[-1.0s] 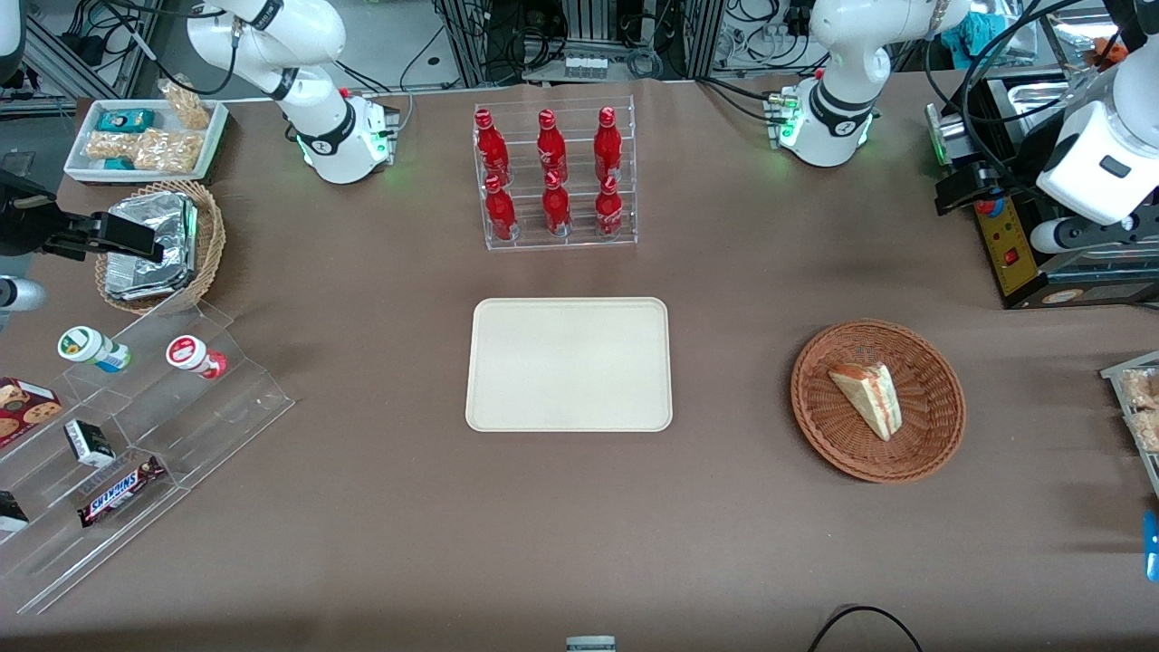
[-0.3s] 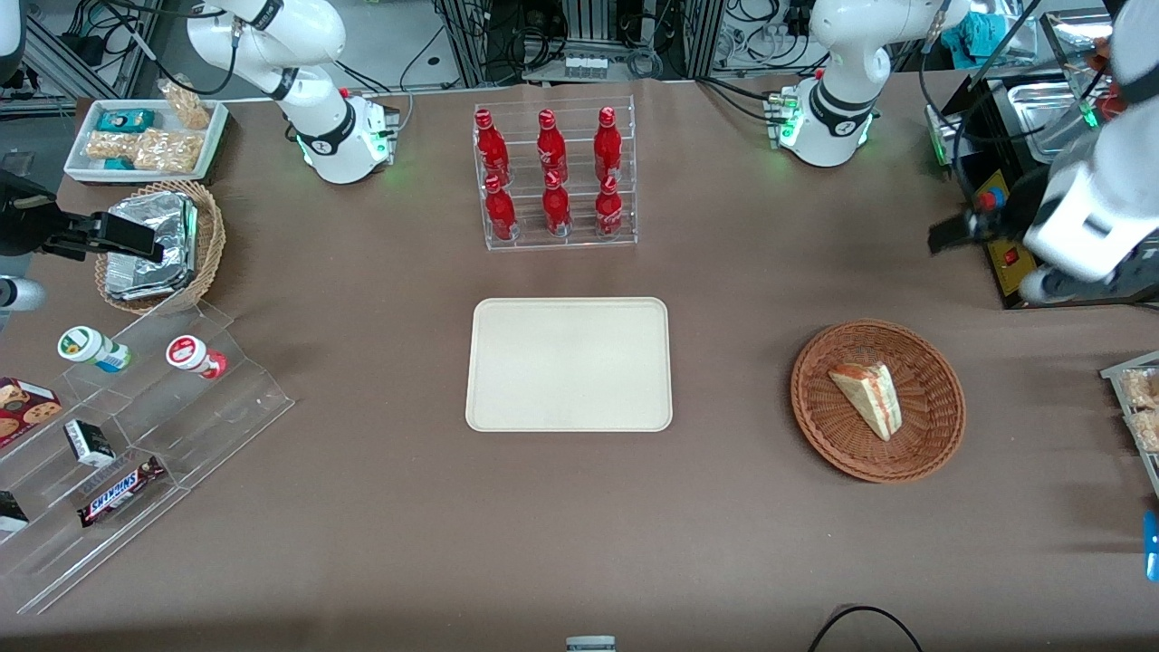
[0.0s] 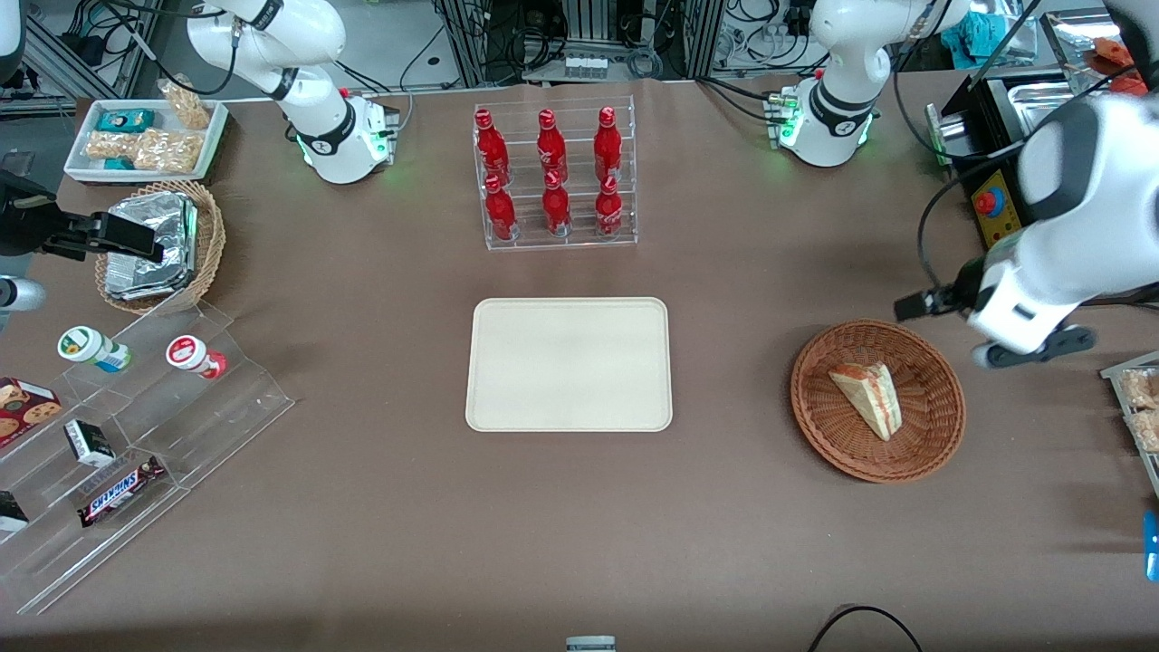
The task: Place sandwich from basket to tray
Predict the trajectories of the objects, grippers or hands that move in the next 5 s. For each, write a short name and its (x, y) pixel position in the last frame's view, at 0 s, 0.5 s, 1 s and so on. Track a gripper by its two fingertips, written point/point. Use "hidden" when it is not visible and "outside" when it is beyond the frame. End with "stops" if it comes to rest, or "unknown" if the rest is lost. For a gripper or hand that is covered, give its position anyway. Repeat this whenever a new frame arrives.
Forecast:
triangular sandwich: (869, 397) (869, 397) (869, 397) (869, 397) (868, 396) (820, 387) (740, 375) (637, 368) (590, 364) stops
gripper: (901, 311)/(961, 298) (876, 361)/(920, 342) (872, 386)/(909, 359) (855, 401)/(889, 375) (852, 401)/(880, 380) (866, 383)/(880, 376) (736, 347)/(749, 346) (612, 335)/(625, 335) (584, 343)/(597, 342) (570, 346)/(606, 344) (611, 361)/(665, 354)

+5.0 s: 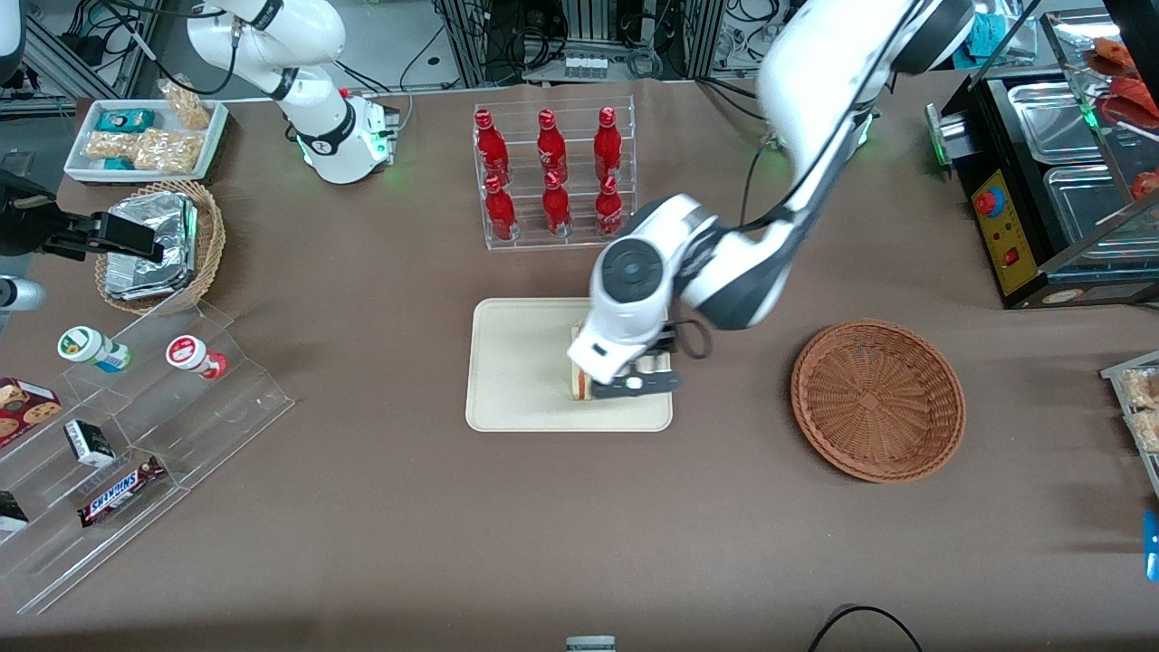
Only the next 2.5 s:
gripper: (602, 361)/(655, 355) (801, 324)/(868, 311) (946, 281)/(1020, 267) (947, 274)/(1021, 259) (938, 249)/(1011, 233) (932, 223)/(1007, 208)

